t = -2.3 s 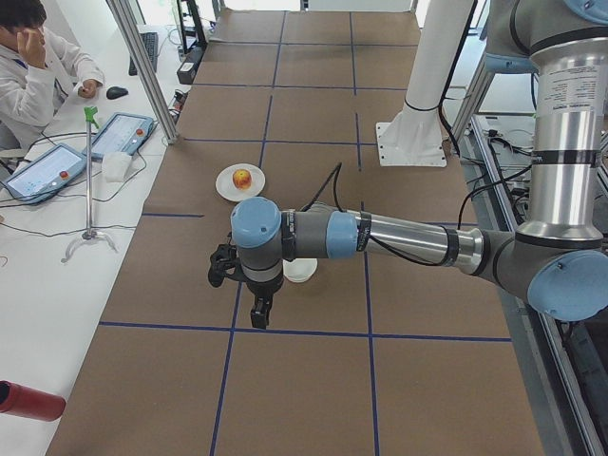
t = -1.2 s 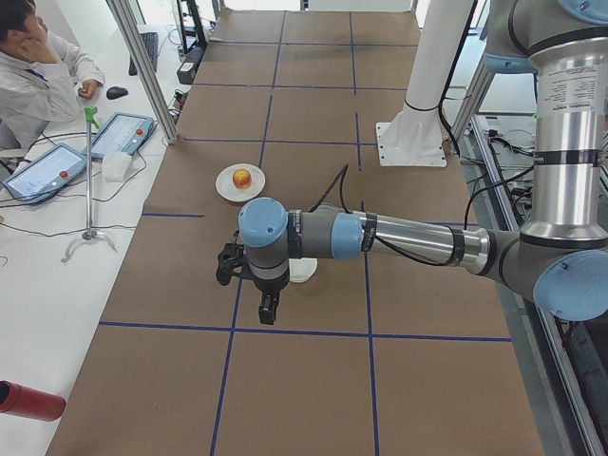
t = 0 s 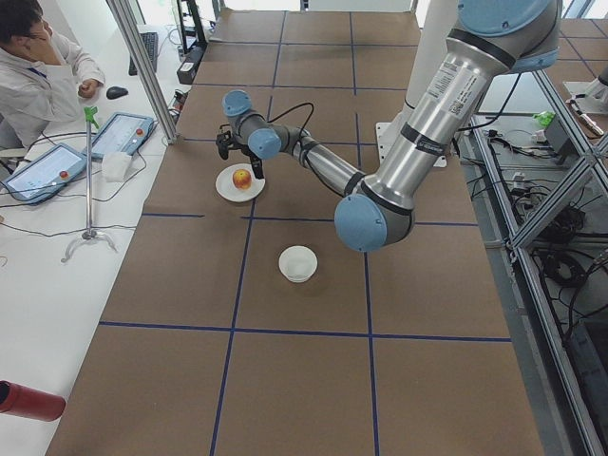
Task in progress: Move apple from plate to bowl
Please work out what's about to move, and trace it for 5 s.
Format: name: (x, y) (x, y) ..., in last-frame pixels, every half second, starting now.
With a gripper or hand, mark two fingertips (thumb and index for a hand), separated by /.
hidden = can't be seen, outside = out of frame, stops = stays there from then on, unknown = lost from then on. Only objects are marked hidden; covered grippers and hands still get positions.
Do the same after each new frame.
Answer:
red-yellow apple: (242, 179) (242, 179) (242, 179) (242, 179) (242, 179) (242, 179) (238, 178) (250, 186) (275, 210) (293, 243) (300, 255)
black robot gripper: (260, 179)/(259, 172) (255, 175)/(255, 168) (252, 178)/(252, 171) (249, 181)/(249, 173) (246, 184)/(246, 176) (245, 187)/(245, 179) (243, 187)/(243, 179) (255, 197)/(255, 187) (281, 222)/(281, 212) (300, 257)/(300, 246) (306, 268)/(306, 257)
human hand on the left: (27, 42)/(32, 32) (27, 42)/(32, 32) (29, 40)/(34, 29) (33, 39)/(36, 26) (34, 39)/(36, 23) (32, 41)/(33, 21) (33, 40)/(35, 21) (32, 40)/(36, 26) (27, 42)/(29, 34) (18, 45)/(10, 37) (18, 46)/(7, 41)

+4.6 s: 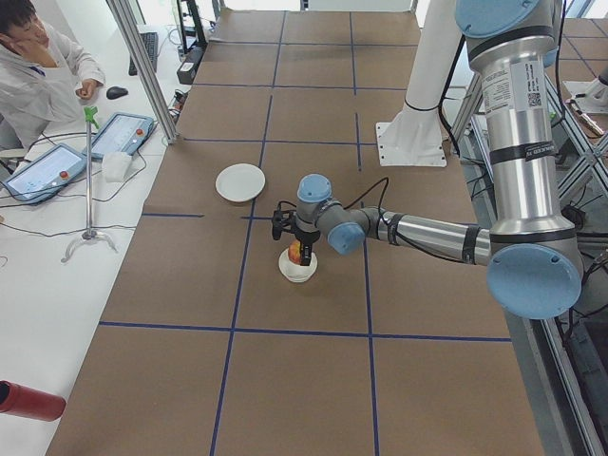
red-yellow apple: (298, 253) (300, 255) (300, 261) (299, 265) hidden hidden hidden hidden (299, 265) stops
black robot gripper: (305, 266)/(305, 256) (307, 269)/(307, 257) (307, 273)/(307, 262) (306, 280)/(306, 270) (298, 292)/(299, 283) (290, 304)/(292, 297) (299, 306)/(301, 299) (311, 306)/(313, 299) (322, 305)/(324, 299) (324, 300)/(326, 294) (325, 294)/(327, 288)
human hand on the left: (15, 46)/(5, 38) (19, 46)/(8, 42) (21, 48)/(15, 42) (24, 49)/(22, 43) (28, 49)/(27, 42) (32, 50)/(32, 41) (32, 50)/(33, 41) (32, 50)/(33, 41) (33, 50)/(34, 41) (38, 45)/(37, 37) (45, 47)/(44, 39)

